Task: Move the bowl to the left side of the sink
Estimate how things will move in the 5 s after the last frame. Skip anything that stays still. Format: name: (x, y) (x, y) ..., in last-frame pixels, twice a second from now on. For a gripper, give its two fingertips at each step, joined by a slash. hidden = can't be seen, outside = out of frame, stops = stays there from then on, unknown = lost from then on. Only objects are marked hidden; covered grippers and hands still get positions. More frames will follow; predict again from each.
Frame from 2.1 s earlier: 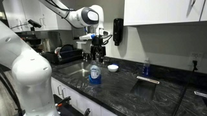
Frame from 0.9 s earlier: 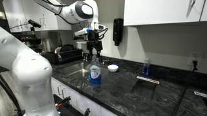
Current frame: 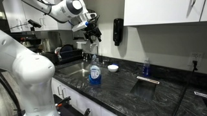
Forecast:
gripper: (101, 41)/(93, 43) (105, 45)/(96, 47) (105, 46)/(97, 48) (101, 52)/(92, 53) (104, 56)/(96, 58) (108, 60)/(100, 62) (113, 61)/(106, 64) (114, 64)/(107, 66) (112, 65)/(106, 67) (111, 68)/(105, 69) (109, 69)/(107, 70)

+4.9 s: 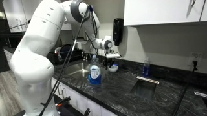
white bowl: (113, 68) (112, 68) (113, 68) (112, 65) (109, 62) (105, 60) (99, 59) (92, 59) (86, 58) (75, 58) (69, 60)
gripper: (110, 69)/(106, 70) (109, 69)/(108, 69) (109, 68)/(108, 68) (108, 67)/(107, 67) (106, 61)/(105, 61) (99, 60)/(98, 60) (99, 60)/(98, 60) (93, 60)/(92, 61) (83, 60)/(83, 60) (73, 59)/(73, 59) (67, 62)/(67, 62)

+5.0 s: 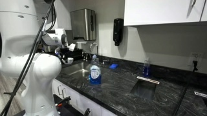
white bowl: (69, 60) (68, 63) (67, 63) (67, 64) (62, 67) (61, 69) hidden hidden hidden hidden hidden
gripper: (67, 62)/(67, 62) (67, 64)/(66, 64) (66, 64)/(66, 64) (65, 64)/(65, 65) (61, 68)/(61, 68) (60, 70)/(60, 71) (58, 71)/(58, 71) (56, 71)/(56, 71) (56, 71)/(56, 72) (56, 69)/(56, 71) (54, 67)/(55, 71)

